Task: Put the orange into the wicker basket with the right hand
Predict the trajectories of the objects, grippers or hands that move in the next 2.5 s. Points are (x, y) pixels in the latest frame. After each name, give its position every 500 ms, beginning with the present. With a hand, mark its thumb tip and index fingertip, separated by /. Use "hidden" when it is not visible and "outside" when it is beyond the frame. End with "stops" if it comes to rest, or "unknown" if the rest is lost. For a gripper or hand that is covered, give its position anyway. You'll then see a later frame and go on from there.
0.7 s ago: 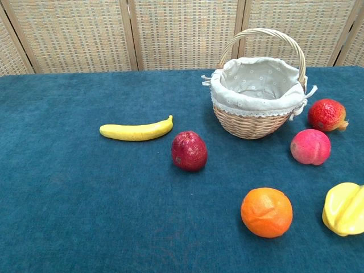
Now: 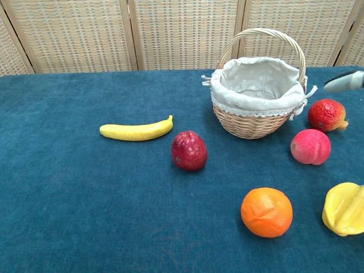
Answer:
orange: (267, 212) (267, 213) (260, 181) (242, 96) (242, 66) (247, 97)
right robot hand: (363, 162)/(325, 88) (321, 230)/(249, 174) (275, 206)/(232, 171) (247, 119)/(219, 83) (245, 74)/(223, 34) (261, 69)/(226, 6)

